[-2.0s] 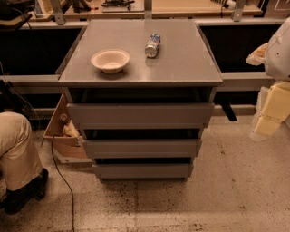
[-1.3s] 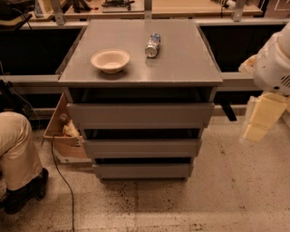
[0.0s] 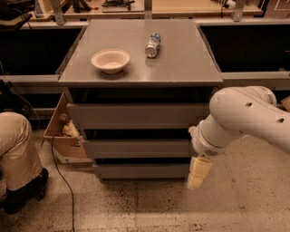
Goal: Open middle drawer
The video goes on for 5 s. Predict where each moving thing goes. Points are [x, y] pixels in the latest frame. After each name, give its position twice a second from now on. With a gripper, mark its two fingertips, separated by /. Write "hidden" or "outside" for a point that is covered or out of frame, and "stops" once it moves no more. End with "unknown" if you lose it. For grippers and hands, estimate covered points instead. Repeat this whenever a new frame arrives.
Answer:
robot gripper: [192, 188]/[189, 130] [183, 185]/[183, 130] [174, 182]/[177, 131] [162, 184]/[167, 140] [157, 182]/[163, 141] [153, 177]/[161, 141] [152, 172]/[161, 140] [151, 167]/[160, 139] [150, 165]/[157, 140] [152, 161]/[157, 142] [154, 156]/[157, 145]

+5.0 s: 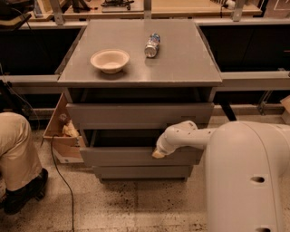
gray drawer: [142, 149] [142, 151] [142, 152] [142, 152] [142, 152] [142, 152] [142, 152] [142, 153] [142, 156] [142, 159] [142, 159]
robot gripper: [154, 156]/[157, 145] [152, 168]/[157, 146] [150, 182]/[156, 147] [149, 189]/[156, 147] [149, 188]/[156, 147] [149, 187]/[157, 147] [150, 183]/[157, 149] [152, 174]/[156, 153] [153, 174]/[155, 159] [153, 181]/[155, 162] [154, 195]/[157, 158]

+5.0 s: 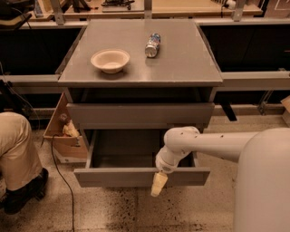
gray drawer: [142, 159] [142, 159] [142, 159] [142, 159] [142, 159] [142, 159] [142, 159] [142, 160] [142, 163] [142, 166] [142, 169]
robot gripper: [154, 195]/[157, 158] [156, 191]/[158, 155] [159, 173]/[159, 154] [162, 162]/[160, 156] [159, 158]/[157, 155] [156, 158]/[153, 155] [154, 162]/[151, 159] [155, 166]/[151, 163] [155, 172]/[151, 169] [154, 179]/[151, 176] [151, 185]/[148, 182]

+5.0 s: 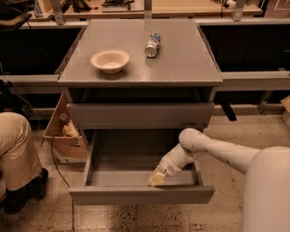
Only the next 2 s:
robot gripper: [151, 185]/[148, 182] [151, 186]/[147, 182] [152, 178]/[149, 175] [164, 171]/[161, 168] [181, 168]/[178, 164]

